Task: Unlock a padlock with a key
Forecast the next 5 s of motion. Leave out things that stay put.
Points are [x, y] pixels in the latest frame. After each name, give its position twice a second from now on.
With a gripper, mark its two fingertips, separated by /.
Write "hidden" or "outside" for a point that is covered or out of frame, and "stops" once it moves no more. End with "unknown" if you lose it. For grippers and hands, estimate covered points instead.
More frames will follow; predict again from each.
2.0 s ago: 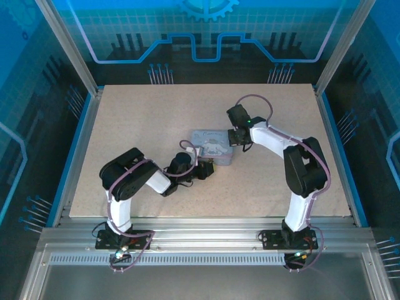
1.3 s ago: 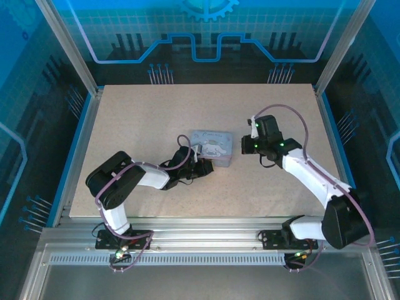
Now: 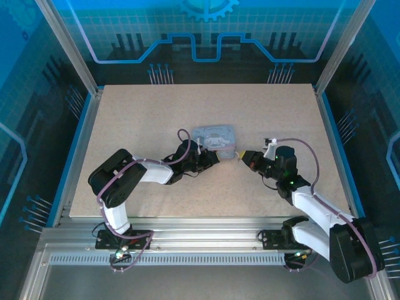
small silver key: [238, 154] [239, 148] [234, 157] [227, 158] [223, 159] stops
robot's left gripper: [215, 155]/[216, 154] [216, 153]/[217, 152] [216, 153]/[217, 152] [217, 150]/[218, 149] [217, 149]/[218, 148] stops
robot's right gripper: [242, 152]/[242, 153] [243, 147]/[243, 147] [237, 156]/[237, 157] [227, 160]/[227, 160] [227, 160]/[227, 160] [226, 159]/[226, 160] stops

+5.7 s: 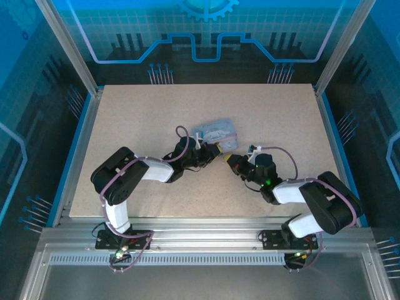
blue cartoon tin box: [214, 137] [214, 136] [213, 135] [210, 134] [208, 133] [208, 134] [209, 138] [210, 141] stops
small padlock: [221, 150] [220, 149] [220, 148] [217, 147] [215, 146] [214, 148] [213, 153] [213, 158] [212, 162] [212, 162] hidden
small silver key: [224, 156] [223, 154] [221, 153] [219, 152] [217, 151] [216, 153] [216, 158] [215, 163] [214, 166] [214, 167] hidden
robot's left gripper: [218, 147]/[219, 146] [218, 147]/[219, 146] [217, 145]/[218, 144] [215, 145]/[216, 145] [213, 144]/[214, 143] [213, 144]/[213, 143] [212, 144]/[213, 143] [213, 151]/[214, 150] [210, 157]/[211, 156] stops
robot's right gripper: [227, 156]/[227, 157] [227, 156]/[227, 156] [225, 155]/[225, 155] [223, 155]/[223, 155] [219, 152]/[219, 152] [219, 151]/[219, 152] [219, 151]/[219, 152] [227, 157]/[228, 162] [230, 165]/[235, 168] [220, 170]/[228, 169] [213, 164]/[221, 162]

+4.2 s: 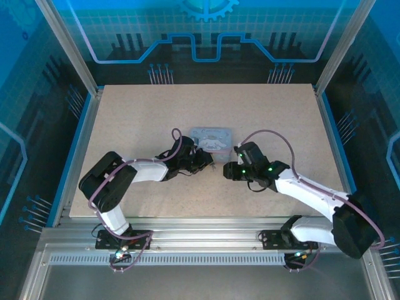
robot's left gripper: [210, 157]/[211, 156] [210, 156]/[212, 155] [211, 155]/[212, 154] [211, 153]/[212, 152] [211, 153]/[213, 152] [211, 153]/[212, 152] [201, 162]/[207, 157] [187, 157]/[195, 150] [177, 151]/[185, 144] [180, 146]/[189, 139] [183, 144]/[193, 138]
robot's right gripper: [226, 168]/[233, 169] [217, 169]/[225, 168] [213, 163]/[221, 161] [212, 163]/[219, 161] [213, 162]/[218, 161] [214, 161]/[215, 161] [211, 166]/[212, 166] [214, 170]/[214, 169] [213, 170]/[214, 170] stops

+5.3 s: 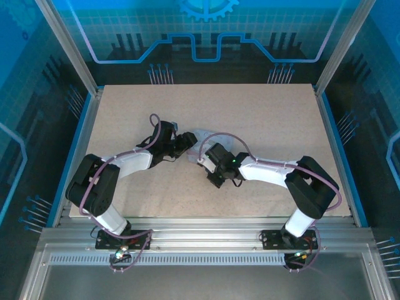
robot's left gripper: [183, 144]/[193, 137] [183, 144]/[193, 138] [183, 144]/[193, 138] [183, 144]/[193, 137] [183, 144]/[193, 138] [184, 145]/[193, 139] [183, 145]/[193, 138] [182, 145]/[192, 138] [173, 148]/[184, 140] [167, 162]/[180, 153] [168, 168]/[182, 159]
robot's right gripper: [213, 173]/[213, 173] [213, 172]/[213, 172] [213, 171]/[213, 171] [212, 170]/[213, 170] [215, 171]/[216, 170] [214, 170]/[214, 170] [209, 169]/[209, 169] [205, 166]/[205, 166] [205, 165]/[206, 165] [212, 160]/[212, 160] [249, 145]/[249, 145]

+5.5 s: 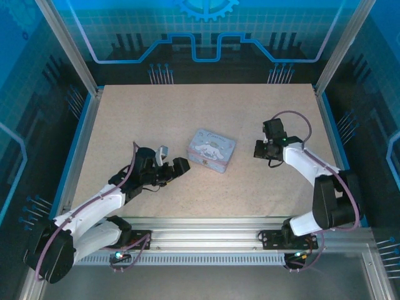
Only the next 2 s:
robot's left gripper: [173, 170]/[188, 163] [171, 172]/[185, 164] [160, 167]/[177, 159] [125, 142]/[148, 137] [121, 145]/[143, 143]
robot's right gripper: [262, 150]/[262, 151] [259, 153]/[264, 155] [260, 146]/[280, 153] [262, 140]/[285, 142] [264, 143]/[287, 143]

